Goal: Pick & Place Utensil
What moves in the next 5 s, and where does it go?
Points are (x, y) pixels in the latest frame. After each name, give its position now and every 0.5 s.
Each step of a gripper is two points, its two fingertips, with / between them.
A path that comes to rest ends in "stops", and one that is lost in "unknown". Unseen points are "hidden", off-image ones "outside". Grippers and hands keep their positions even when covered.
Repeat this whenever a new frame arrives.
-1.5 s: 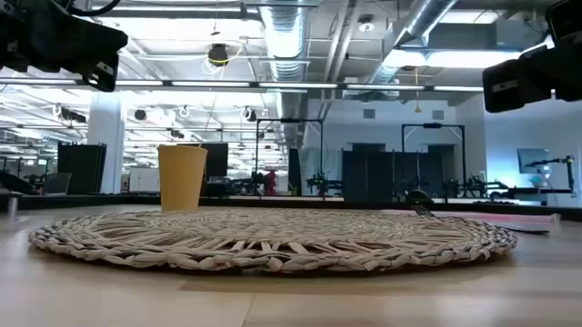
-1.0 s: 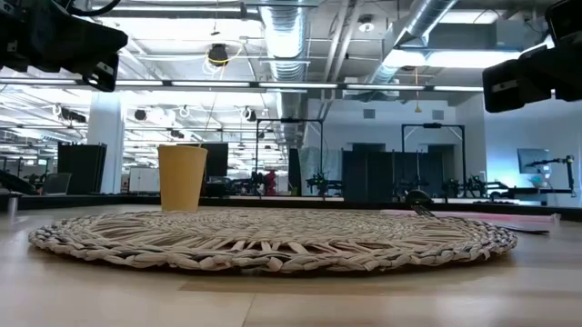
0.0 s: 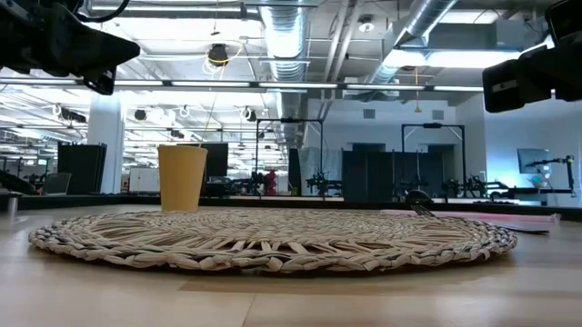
robot's left gripper: (137, 48)/(137, 47) (137, 48)/(137, 47) (137, 48)/(137, 47) (137, 48)/(137, 47) (137, 48)/(137, 47) (143, 15)/(142, 14) outside (193, 1)/outside stops
robot's right gripper: (530, 63)/(514, 68) (530, 63)/(514, 68) (530, 63)/(513, 68) (520, 66)/(505, 71) (507, 48)/(493, 54) (486, 4)/(475, 12) outside (568, 10)/(548, 51) outside outside outside

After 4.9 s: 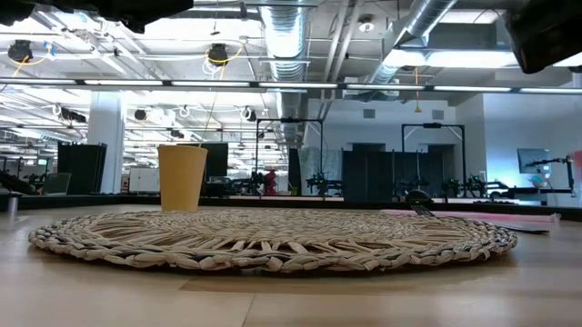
pink bowl: (580, 171) (465, 132) (349, 94) (307, 131) (309, 170) (301, 173) stops
robot's right gripper: outside outside outside (366, 100)/(366, 100) (375, 149)/(365, 150) (355, 108)/(342, 112) (391, 84)/(380, 88) (421, 63)/(416, 67) (455, 169)/(457, 171) (450, 207)/(455, 207) (456, 225)/(458, 225)

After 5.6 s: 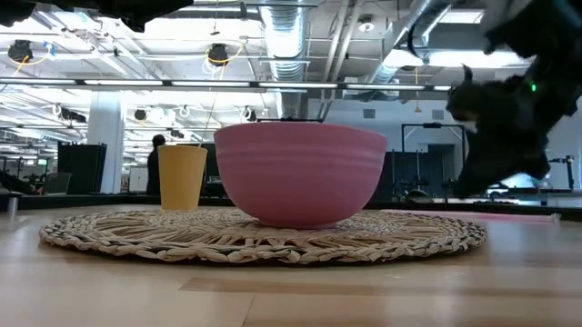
dark metal fork: (480, 191) (411, 44) (373, 62) (372, 124) (371, 137) (378, 147) stops
robot's left gripper: outside outside outside outside outside outside (194, 2)/outside outside (67, 86)/(35, 66) outside outside
robot's right gripper: (453, 194)/(453, 194) (384, 46)/(384, 46) (353, 64)/(353, 65) (342, 145)/(342, 146) (335, 147)/(337, 152) (326, 143)/(329, 150) (312, 95)/(314, 104) (360, 17)/(358, 24) (365, 38)/(364, 45) (352, 36)/(352, 43) (351, 36)/(350, 43)

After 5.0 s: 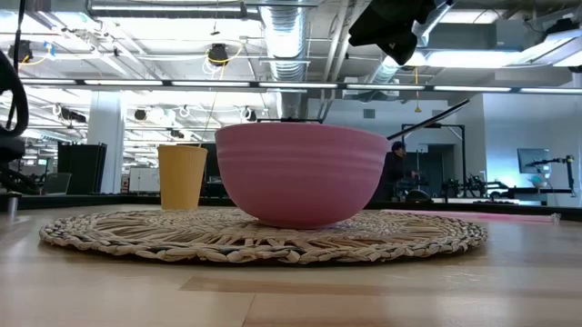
iridescent spoon: hidden (4, 207) (76, 152) (149, 96) (212, 89) (233, 116) (235, 129) (232, 136) (229, 141) stops
robot's left gripper: outside outside outside (118, 45)/(116, 43) (211, 104)/(212, 100) (245, 120)/(248, 116) (242, 135)/(248, 128) (242, 138)/(251, 126) (258, 67)/(263, 53) (233, 51)/(234, 42) (206, 109)/(208, 105)
robot's right gripper: (351, 36)/(350, 43) (351, 36)/(350, 43) (350, 36)/(350, 43) (350, 37)/(350, 44) (348, 44)/(348, 50) (341, 87)/(342, 92) (339, 88)/(338, 94) (332, 113)/(330, 119) (348, 55)/(346, 62) (361, 68)/(361, 73) (356, 99)/(356, 103)

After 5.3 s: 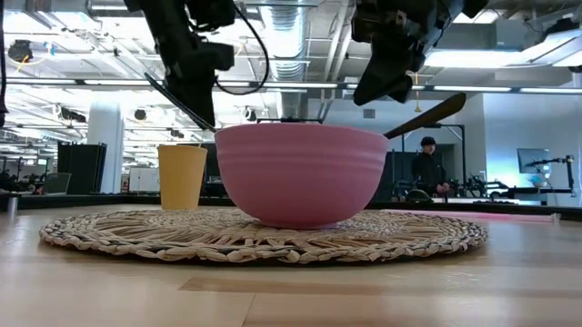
yellow cup: (182, 178) (181, 178) (192, 159) (201, 143) (195, 155) (191, 169) stops
robot's left gripper: (204, 130)/(209, 128) (179, 156)/(184, 157) (187, 148)/(187, 148) (200, 118)/(200, 118) (191, 128)/(191, 127) (193, 143)/(191, 143) (201, 117)/(199, 114) (213, 47)/(212, 39) (213, 45)/(212, 37) (214, 49)/(214, 42) (215, 50)/(214, 43)
robot's right gripper: (355, 98)/(356, 102) (355, 98)/(356, 102) (355, 98)/(356, 102) (355, 98)/(355, 102) (355, 98)/(355, 102) (355, 98)/(355, 102) (350, 95)/(350, 99) (367, 122)/(370, 126) (448, 185)/(460, 182) (476, 215)/(490, 212) (480, 220)/(486, 219)

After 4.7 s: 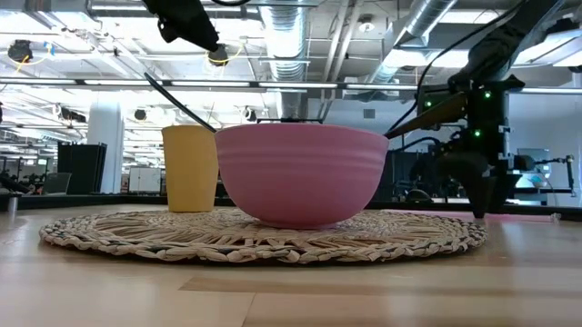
pink straw: (468, 215) (461, 204) (409, 159) (358, 109) (308, 58) (266, 18) (260, 18) (242, 23) (208, 49) (209, 102) (228, 117)
robot's left gripper: (215, 50)/(214, 43) (215, 50)/(215, 43) (216, 49)/(216, 42) (215, 35)/(213, 26) outside outside outside (256, 16)/(256, 16) (215, 59)/(215, 59) (211, 95)/(212, 94) (225, 63)/(226, 57)
robot's right gripper: (479, 221)/(493, 218) (477, 220)/(478, 219) (402, 152)/(403, 153) (365, 4)/(365, 4) (303, 11)/(303, 11) (258, 3)/(258, 3) (258, 16)/(260, 19) (263, 45)/(267, 52) (266, 55)/(271, 65) stops

